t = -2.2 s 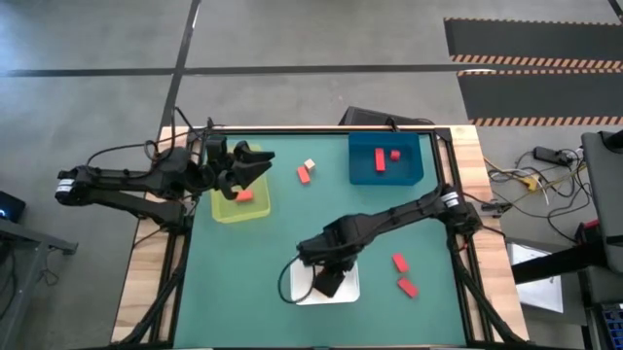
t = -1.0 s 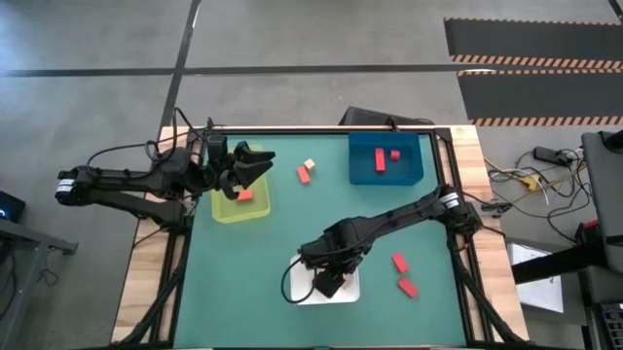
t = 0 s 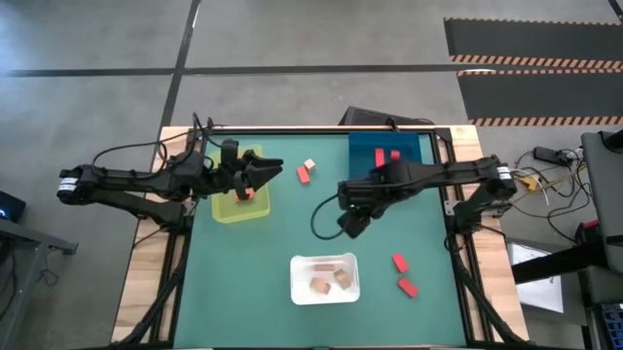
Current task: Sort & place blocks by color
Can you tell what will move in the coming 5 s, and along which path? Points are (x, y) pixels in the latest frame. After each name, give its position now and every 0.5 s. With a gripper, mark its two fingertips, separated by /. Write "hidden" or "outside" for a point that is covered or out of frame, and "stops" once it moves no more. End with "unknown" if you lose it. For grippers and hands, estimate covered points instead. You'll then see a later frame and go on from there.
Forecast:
short red block: (400, 262) (400, 262) (400, 262) (400, 262) (398, 257) (385, 230) (371, 202) (364, 178) (367, 158) (369, 151) (369, 152)
robot's left gripper: (283, 161)/(282, 167) (275, 144)/(277, 147) stops
robot's right gripper: (356, 219)/(363, 213) (389, 235)/(397, 230) (397, 260)/(406, 254) (395, 268)/(406, 261) (397, 270)/(405, 266) (398, 266)/(404, 262) (375, 228)/(381, 226) (355, 170)/(362, 169) (364, 153)/(370, 154) stops

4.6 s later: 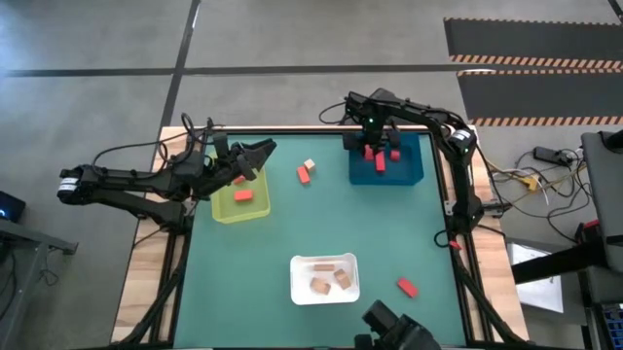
robot's right gripper: (364, 155)/(370, 155) (365, 154)/(371, 154) (361, 155)/(372, 154) (359, 147)/(370, 147) (355, 185)/(366, 182) (375, 244)/(387, 239) (400, 273)/(412, 266) (404, 292)/(414, 284) stops

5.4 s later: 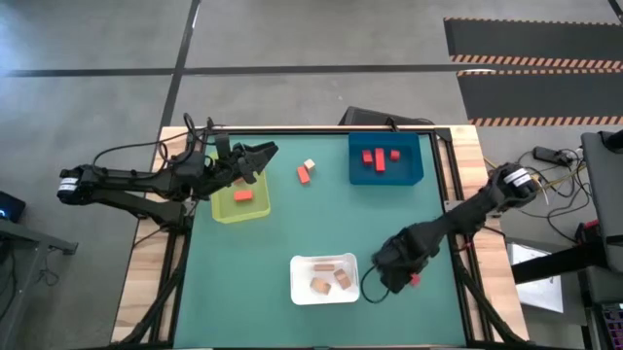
long red block: (410, 276) (398, 232) (386, 188) (390, 159) hidden hidden hidden hidden (397, 167) stops
robot's left gripper: (275, 143)/(277, 147) (274, 143)/(277, 146) (273, 141)/(276, 143) (271, 139)/(274, 141) (270, 138)/(273, 139) (270, 138)/(273, 140) (269, 137)/(273, 139) (269, 137)/(273, 138) (268, 135)/(272, 137) (281, 129)/(290, 132) (302, 139)/(311, 145)
robot's right gripper: (407, 281)/(412, 276) (391, 239)/(396, 235) (378, 192)/(382, 187) (380, 164)/(381, 158) (390, 157)/(389, 151) (397, 161)/(396, 156) (397, 168)/(397, 162) (398, 169)/(397, 160) (387, 152)/(390, 145) (373, 137)/(377, 132) (371, 135)/(374, 129)

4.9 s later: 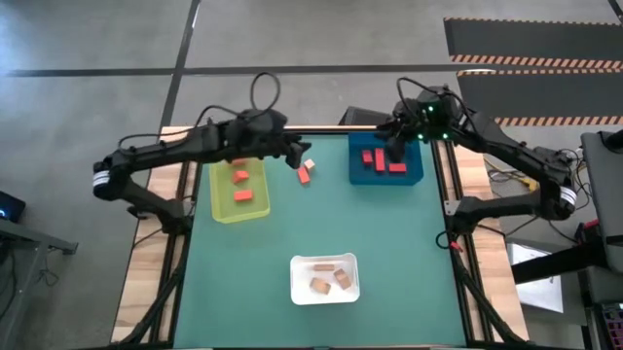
wooden cube: (310, 164) (310, 164) hidden hidden hidden hidden (310, 164) (309, 164) (309, 164) (310, 152) (310, 137)
robot's left gripper: (301, 138)/(309, 144) (304, 146)/(309, 157) (306, 158)/(310, 168) (309, 159)/(313, 168) (308, 163)/(311, 169) (311, 158)/(311, 158) (310, 159)/(311, 165) (308, 160)/(311, 172) (307, 162)/(310, 171) (311, 153)/(314, 158) (309, 135)/(311, 141)
robot's right gripper: (373, 133)/(376, 128) (367, 140)/(370, 135) (363, 139)/(366, 136) (360, 141)/(363, 138) (359, 142)/(362, 139) (360, 141)/(363, 138) (360, 144)/(363, 141) (359, 145)/(362, 142) (359, 145)/(362, 142) (357, 149)/(360, 145) (343, 149)/(344, 143)

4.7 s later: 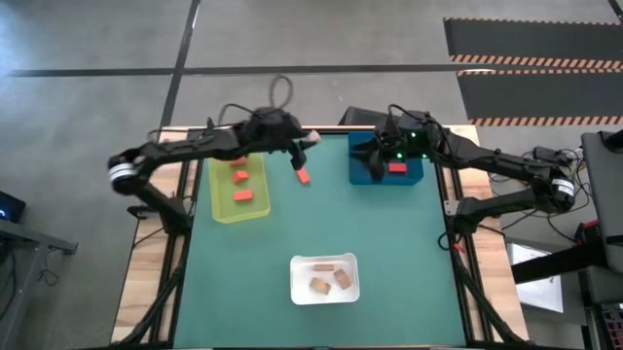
wooden cube: (312, 137) (309, 137) (309, 139) (310, 143) (310, 143) (314, 141) (336, 164) hidden hidden hidden hidden
robot's left gripper: (312, 137)/(315, 143) (306, 136)/(308, 141) (307, 140)/(307, 141) (308, 143)/(307, 144) (309, 146)/(308, 146) (311, 149)/(309, 150) (300, 152)/(302, 160) (290, 147)/(293, 156) (280, 144)/(282, 154) stops
robot's right gripper: (349, 153)/(351, 148) (343, 153)/(342, 146) (336, 159)/(336, 141) (311, 156)/(313, 133) (307, 149)/(308, 138) (312, 148)/(313, 137) (334, 168)/(336, 160) (346, 217)/(350, 211) (337, 257)/(342, 251) (314, 273)/(318, 266) (310, 280)/(313, 273)

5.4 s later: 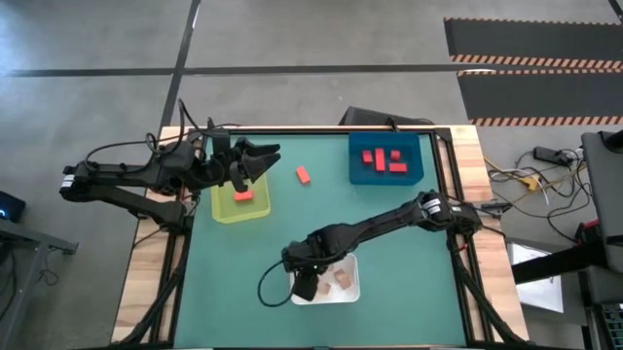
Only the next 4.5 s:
robot's left gripper: (279, 147)/(279, 154) (282, 156)/(283, 163) (304, 190)/(309, 192) (289, 195)/(301, 200) (300, 172)/(312, 175) (295, 173)/(308, 176) (295, 167)/(308, 167) (295, 166)/(308, 165) (296, 175)/(308, 175) (298, 177)/(304, 176)
robot's right gripper: (305, 281)/(309, 271) (305, 277)/(309, 266) (321, 250)/(323, 241) (337, 228)/(338, 222) (337, 159)/(339, 156) (349, 140)/(350, 137) (363, 140)/(365, 137) (368, 142)/(370, 139) stops

